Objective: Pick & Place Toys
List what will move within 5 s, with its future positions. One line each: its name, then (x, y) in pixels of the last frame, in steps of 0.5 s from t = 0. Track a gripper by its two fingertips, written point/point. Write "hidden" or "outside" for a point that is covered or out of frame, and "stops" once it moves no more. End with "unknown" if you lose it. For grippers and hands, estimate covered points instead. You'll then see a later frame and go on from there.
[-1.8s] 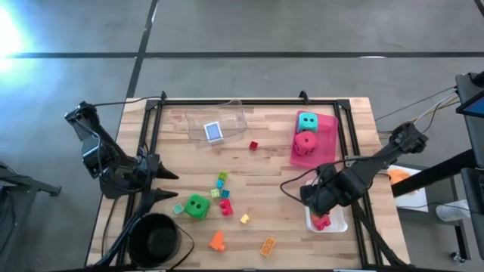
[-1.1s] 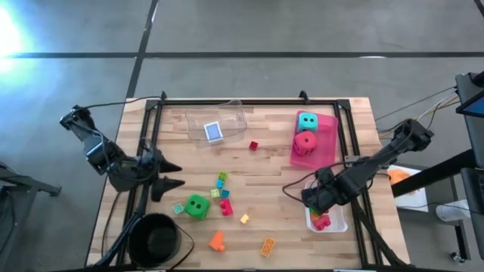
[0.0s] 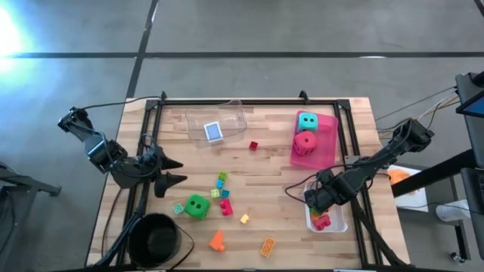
robot's left gripper: (184, 166)/(187, 178) (184, 166)/(187, 178) (184, 168)/(187, 180) (183, 171)/(186, 182) (178, 179)/(182, 190) (176, 184)/(178, 196) (174, 188)/(176, 200) (174, 190)/(175, 202) (174, 191)/(176, 202) (174, 190)/(176, 202) (179, 184)/(181, 194)
robot's right gripper: (322, 197)/(328, 195) (319, 198)/(331, 195) (317, 199)/(332, 194) (303, 208)/(318, 201) (275, 229)/(293, 226) (262, 243)/(279, 242) (258, 247)/(275, 247) (260, 247)/(277, 247) (265, 247)/(272, 247) (264, 247)/(271, 247) (273, 232)/(280, 230)

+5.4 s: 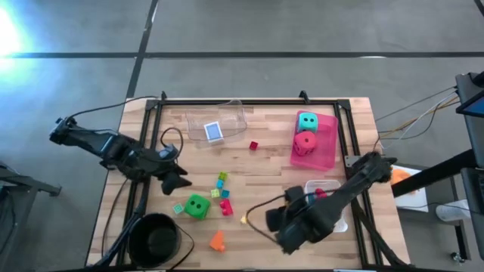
robot's left gripper: (188, 174)/(192, 185) (189, 173)/(193, 182) (189, 171)/(195, 178) (189, 171)/(195, 178) (189, 171)/(195, 178) (189, 171)/(195, 178) (189, 171)/(195, 178) (189, 171)/(195, 178) (193, 180)/(199, 190) (203, 181)/(213, 191) (209, 179)/(221, 185)
robot's right gripper: (284, 211)/(291, 210) (319, 195)/(326, 192) (322, 195)/(328, 194) (312, 196)/(319, 195) (312, 198)/(318, 196) (312, 199)/(318, 197) (309, 201)/(321, 196) (306, 202)/(323, 196) (303, 204)/(320, 197) (296, 199)/(313, 191) (296, 191)/(312, 183)

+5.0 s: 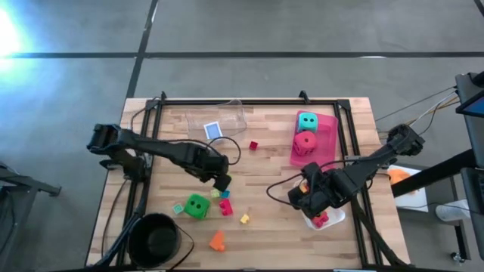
light blue brick: hidden (220, 184) hidden hidden (240, 175) (245, 168) (246, 164) (247, 162) (248, 159) (250, 162) (251, 165)
robot's left gripper: (209, 179)/(221, 185) (212, 179)/(224, 186) (215, 181)/(222, 186) (218, 185)/(221, 187) (238, 178)/(240, 179) (246, 171)/(246, 171) (249, 160)/(247, 159) (251, 160)/(249, 159) (250, 162)/(249, 161) (250, 163)/(248, 163) (251, 168)/(244, 169)
robot's right gripper: (296, 191)/(312, 183) (295, 190)/(312, 180) (295, 190)/(312, 181) (295, 191)/(311, 181) (271, 200)/(279, 181) (263, 184)/(272, 159) (253, 175)/(262, 149) (240, 174)/(249, 149) (239, 167)/(244, 152) (240, 164)/(243, 155) (244, 168)/(247, 159)

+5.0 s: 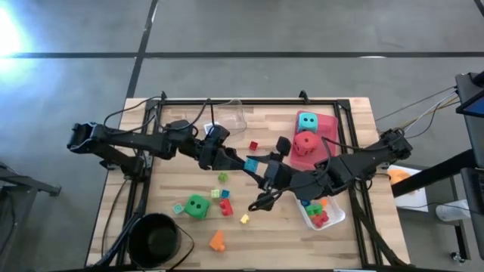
light blue brick: (251, 165) (286, 175) hidden hidden hidden hidden hidden hidden (307, 201) stops
robot's left gripper: (251, 168)/(244, 169) (236, 171)/(243, 175) (218, 167)/(230, 172) (215, 170)/(229, 176) (214, 169)/(228, 176) (214, 169)/(228, 176) (214, 170)/(228, 176) (214, 170)/(228, 175) (213, 173)/(227, 179) (217, 174)/(229, 179) (218, 177)/(225, 180)
robot's right gripper: (244, 168)/(247, 159) (281, 178)/(284, 172) (306, 191)/(312, 186) (312, 201)/(318, 197) (310, 198)/(316, 195) (308, 200)/(313, 197) (306, 201)/(314, 197) (303, 204)/(318, 198) (300, 206)/(315, 196) (296, 202)/(310, 190) (298, 202)/(312, 190)

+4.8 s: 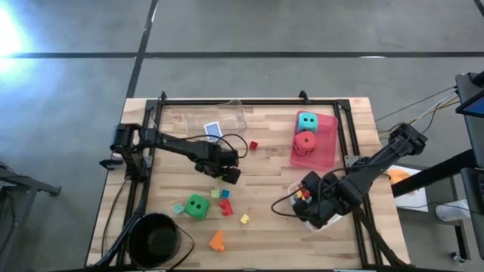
lime green brick: (222, 176) hidden hidden hidden hidden (242, 164) (241, 166) (239, 168) (238, 170) (249, 177) (273, 199)
robot's left gripper: (219, 176)/(227, 180) (217, 177)/(224, 181) (219, 177)/(225, 180) (227, 182)/(231, 185) (245, 176)/(248, 178) (245, 169)/(243, 170) (243, 172)/(239, 173) (242, 174)/(238, 175) (241, 175)/(237, 175) (243, 177)/(231, 183) (227, 182)/(230, 192)
robot's right gripper: (297, 201)/(311, 189) (297, 201)/(311, 189) (297, 201)/(311, 189) (294, 200)/(308, 188) (272, 196)/(282, 176) (249, 177)/(261, 152) (233, 182)/(243, 156) (230, 176)/(236, 160) (233, 171)/(236, 162) (241, 176)/(244, 167) (269, 205)/(269, 196)

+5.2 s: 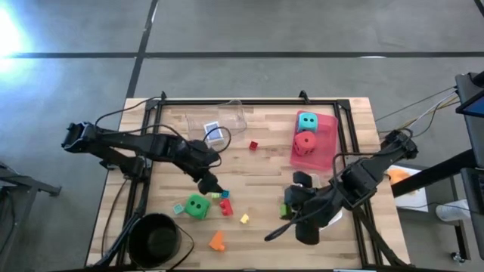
robot's left gripper: (217, 182)/(223, 192) (199, 179)/(209, 189) (196, 179)/(208, 188) (197, 179)/(209, 188) (197, 179)/(209, 188) (198, 178)/(210, 187) (199, 178)/(210, 187) (199, 178)/(211, 187) (199, 178)/(210, 188) (206, 182)/(216, 192) (200, 182)/(208, 193)
robot's right gripper: (282, 217)/(282, 209) (305, 210)/(307, 204) (314, 201)/(319, 198) (308, 194)/(313, 192) (306, 195)/(311, 192) (305, 195)/(310, 193) (301, 198)/(314, 190) (301, 197)/(316, 189) (300, 197)/(315, 188) (289, 171)/(303, 160) (260, 151)/(271, 139)

